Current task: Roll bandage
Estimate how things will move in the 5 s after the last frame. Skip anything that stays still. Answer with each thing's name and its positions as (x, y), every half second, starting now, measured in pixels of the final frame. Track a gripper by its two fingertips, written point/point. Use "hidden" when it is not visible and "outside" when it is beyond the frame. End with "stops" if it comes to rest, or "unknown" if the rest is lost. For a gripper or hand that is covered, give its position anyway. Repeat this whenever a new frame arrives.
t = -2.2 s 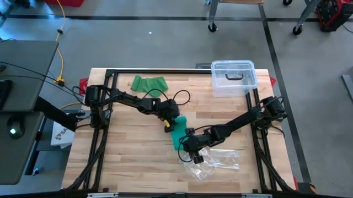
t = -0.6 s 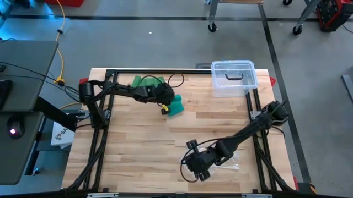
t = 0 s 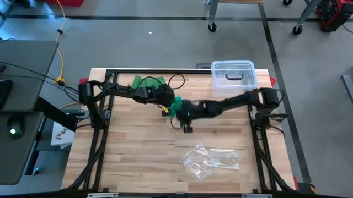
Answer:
teal elastic bandage: (175, 107) (175, 108) (175, 109) (175, 110) (175, 114) (177, 122) (177, 125) (176, 127) (176, 128) (176, 130) (176, 132)
robot's left gripper: (172, 100)/(172, 102) (172, 99)/(173, 102) (172, 100)/(173, 102) (173, 101)/(173, 103) (173, 100)/(173, 103) (172, 101)/(173, 103) (174, 110)/(174, 112) (174, 114)/(174, 118) (175, 116)/(174, 122) (174, 108)/(175, 114) (178, 113)/(177, 118)
robot's right gripper: (177, 120)/(177, 117) (179, 109)/(179, 109) (181, 128)/(181, 128) (178, 125)/(177, 120) (178, 123)/(178, 123) (181, 150)/(181, 150) (180, 145)/(180, 145) stops

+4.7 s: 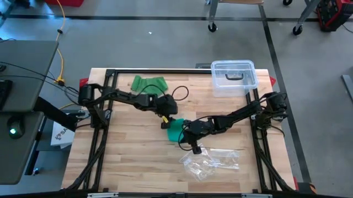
teal elastic bandage: (176, 130) (177, 133) (178, 137) (179, 140) (180, 140) (181, 141) (181, 141) (180, 140) (180, 140) (180, 142) (179, 145)
robot's left gripper: (176, 115)/(175, 120) (177, 117)/(176, 123) (175, 122)/(175, 127) (179, 125)/(178, 129) (179, 128)/(179, 133) (177, 133)/(177, 139) (174, 127)/(174, 133) (178, 127)/(178, 134) (178, 126)/(178, 135) (178, 119)/(179, 127) (181, 128)/(181, 136)
robot's right gripper: (180, 143)/(180, 143) (182, 147)/(182, 147) (183, 146)/(183, 146) (184, 147)/(184, 147) (185, 150)/(185, 150) (186, 151)/(186, 151) (186, 160)/(186, 160) (183, 151)/(183, 151) stops

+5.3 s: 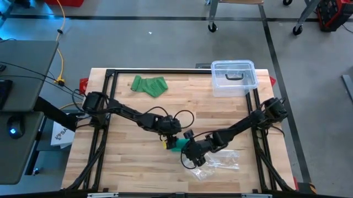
teal elastic bandage: (179, 145) (181, 148) (181, 151) (181, 152) (181, 145) (183, 141) (187, 141) (189, 135) (189, 131) (188, 131) (185, 133)
robot's left gripper: (177, 131)/(178, 138) (178, 131)/(179, 138) (173, 116)/(175, 124) (165, 129)/(168, 137) (163, 131)/(167, 139) (166, 142)/(169, 152) (178, 141)/(180, 148) (184, 130)/(186, 135) (184, 125)/(186, 129) (187, 127)/(187, 127) (178, 124)/(178, 125)
robot's right gripper: (184, 150)/(184, 150) (184, 152)/(184, 152) (185, 157)/(183, 149) (184, 149)/(183, 142) (183, 139)/(183, 138) (189, 142)/(189, 140) (192, 134)/(192, 133) (194, 130)/(194, 128) (194, 130)/(194, 129) (194, 131)/(194, 129) (203, 134)/(205, 124)

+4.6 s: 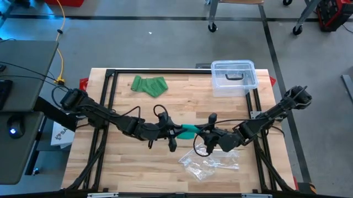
teal elastic bandage: (188, 131) (184, 133) (183, 135) (183, 138) (184, 138) (186, 135) (187, 132) (190, 132) (187, 137) (183, 143) (184, 142)
robot's left gripper: (186, 126)/(187, 127) (177, 128)/(177, 128) (176, 134)/(176, 135) (175, 144)/(175, 145) (178, 145)/(178, 152) (181, 144)/(181, 151) (185, 138)/(185, 139) (177, 155)/(177, 155) (175, 163)/(175, 163) (174, 146)/(174, 146) (175, 140)/(175, 140)
robot's right gripper: (194, 132)/(194, 128) (202, 133)/(204, 124) (190, 141)/(190, 130) (187, 128)/(187, 127) (190, 130)/(190, 130) (190, 125)/(190, 125) (189, 127)/(189, 127) (202, 103)/(202, 103) (192, 109)/(192, 109) (188, 143)/(188, 143) (189, 153)/(189, 153)

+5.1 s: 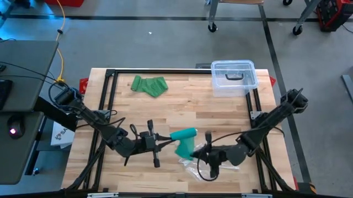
teal elastic bandage: (184, 141) (185, 135) (184, 136) (183, 135) (183, 132) (183, 130) (181, 129) (180, 129) (178, 130) (181, 141) (180, 153)
robot's left gripper: (175, 138)/(175, 138) (175, 145)/(175, 145) (175, 143)/(175, 143) (175, 141)/(175, 141) (176, 136)/(176, 136) (176, 135)/(176, 135) (177, 136)/(177, 136) (176, 135)/(176, 135) (173, 126)/(173, 127) (173, 135)/(174, 139) (170, 142)/(171, 150)
robot's right gripper: (190, 155)/(190, 155) (192, 120)/(192, 120) (186, 129)/(186, 128) (192, 144)/(193, 134) (185, 142)/(184, 141) (179, 136)/(179, 136) (178, 132)/(178, 131) (177, 128)/(177, 128) (177, 144)/(177, 144) (186, 146)/(186, 146) (185, 147)/(185, 147)

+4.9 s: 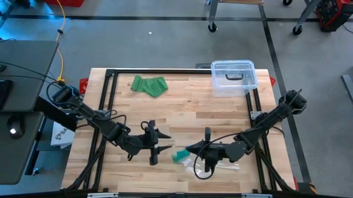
teal elastic bandage: (181, 155) (176, 144) (172, 133) (173, 137) (173, 137) (175, 137) (175, 141) (175, 144) stops
robot's left gripper: (171, 138)/(172, 146) (164, 136)/(165, 143) (161, 132)/(163, 139) (158, 127)/(160, 133) (163, 124)/(165, 128) (166, 129)/(168, 133) (166, 135)/(166, 136) (164, 138)/(164, 138) (164, 144)/(164, 146) (167, 149)/(168, 158) (170, 147)/(171, 153)
robot's right gripper: (186, 149)/(186, 149) (179, 126)/(179, 126) (176, 136)/(176, 136) (179, 147)/(179, 147) (179, 148)/(179, 148) (179, 148)/(179, 148) (180, 148)/(180, 148) (175, 146)/(175, 146) (174, 140)/(174, 140) stops

